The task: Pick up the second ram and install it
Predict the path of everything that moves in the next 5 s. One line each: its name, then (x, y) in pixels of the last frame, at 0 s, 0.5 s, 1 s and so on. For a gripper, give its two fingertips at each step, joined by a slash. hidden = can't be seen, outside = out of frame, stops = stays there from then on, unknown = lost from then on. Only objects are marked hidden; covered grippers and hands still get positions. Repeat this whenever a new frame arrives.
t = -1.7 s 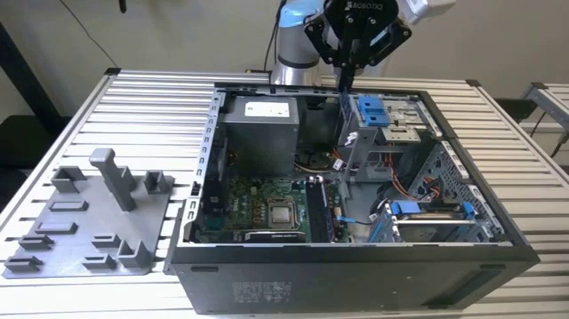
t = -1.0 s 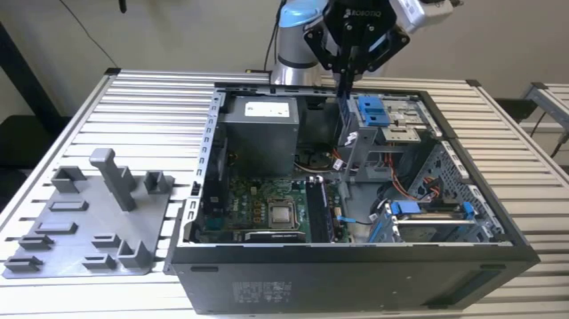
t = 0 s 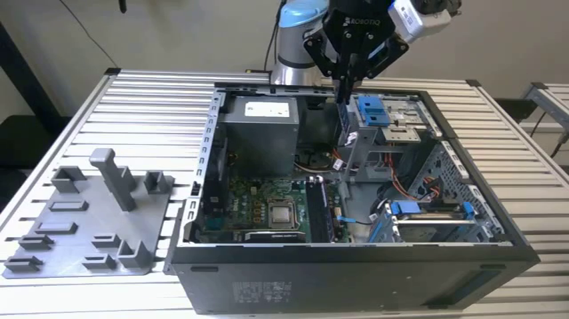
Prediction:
RAM stick: (344, 118) (344, 118) (343, 120) (342, 123) (342, 126) (341, 129) (341, 132) (340, 135) (340, 138) (340, 141) (339, 144)
gripper: (342, 98)/(339, 98) (342, 99)/(339, 98) (342, 100)/(339, 100) (341, 103)/(338, 103) (341, 106)/(338, 106) (340, 108)/(337, 108) (340, 111)/(337, 111) (339, 114)/(337, 114) (339, 118)/(336, 118) (338, 121)/(335, 121) (338, 124)/(335, 124)

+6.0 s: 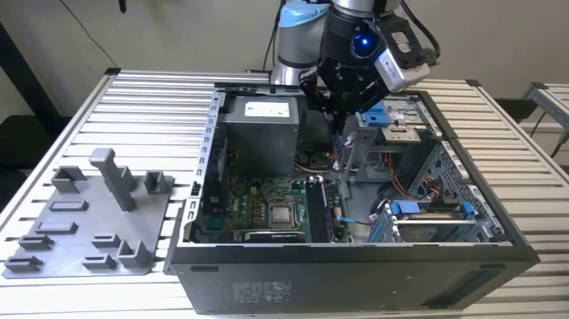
RAM stick: (338, 150) (337, 153) (337, 156) (336, 159) (336, 162) (335, 165) (334, 169) (334, 173) (333, 177) (332, 182) (329, 186)
gripper: (337, 129)/(334, 129) (336, 132)/(333, 132) (335, 135)/(333, 135) (335, 138)/(332, 138) (334, 140)/(332, 140) (333, 144)/(331, 144) (333, 148)/(330, 148) (333, 152)/(330, 152) (332, 157)/(330, 157) (330, 161)/(327, 161) (326, 166)/(323, 166)

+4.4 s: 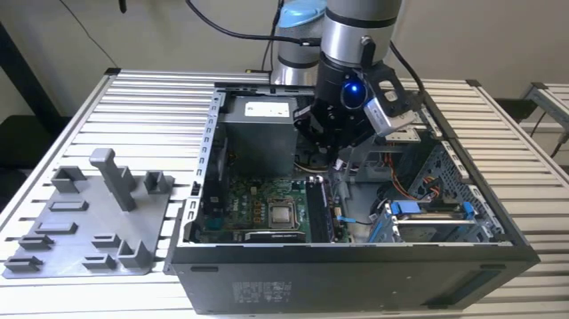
RAM stick: (333, 181) (329, 185) (327, 189) (326, 192) (325, 196) (323, 200) (322, 202) (321, 205) (320, 207) stops
gripper: (331, 161)/(328, 161) (326, 165)/(324, 165) (325, 170)/(323, 170) (324, 174)/(322, 174) (323, 179)/(321, 179) (323, 182)/(320, 183) (321, 186)/(319, 186) (320, 189)/(318, 189) (319, 191)/(317, 191) stops

